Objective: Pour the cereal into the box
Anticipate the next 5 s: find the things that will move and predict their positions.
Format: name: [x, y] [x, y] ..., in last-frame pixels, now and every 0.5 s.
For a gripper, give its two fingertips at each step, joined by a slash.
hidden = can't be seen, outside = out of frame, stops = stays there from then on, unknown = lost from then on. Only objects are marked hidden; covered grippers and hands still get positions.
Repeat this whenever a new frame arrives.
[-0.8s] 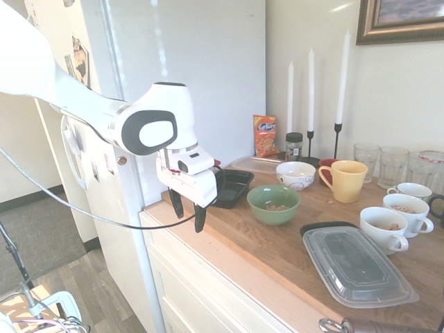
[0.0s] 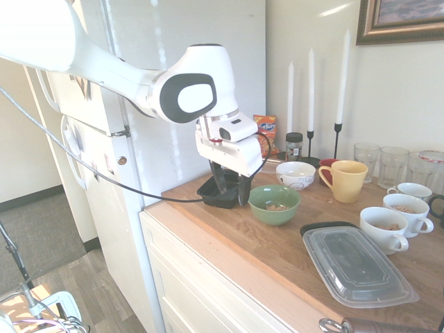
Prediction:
green bowl: [274, 205] [274, 205] [274, 205] [280, 204] [287, 203] [286, 201] [287, 198] [279, 176] [255, 168] [243, 162] [246, 161]
cereal pieces: [277, 209] [277, 209] [277, 209] [281, 207] [286, 206] hidden hidden hidden hidden hidden [232, 190]
gripper: [243, 203]/[224, 191] [297, 196]/[274, 186] [315, 211]/[294, 200] [319, 221]/[298, 210] [318, 219]/[302, 210] [314, 215]/[307, 211] [308, 198]/[305, 196] [300, 172]/[297, 172] [267, 158]/[265, 159] [257, 145]/[255, 147] [255, 146]/[253, 148]

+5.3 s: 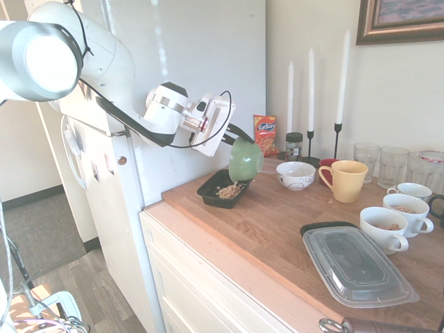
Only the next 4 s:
green bowl: [245, 160] [242, 162] [239, 157] [235, 155] [234, 156] [246, 164] [259, 176] [268, 188] [278, 201]
gripper: [252, 141]/[251, 144] [245, 141]/[244, 144] [241, 136]/[240, 139] [239, 135]/[238, 138] [244, 137]/[242, 139] [270, 160]/[267, 160] [283, 187]/[281, 184] [294, 212]/[291, 209] [300, 215]/[298, 212]

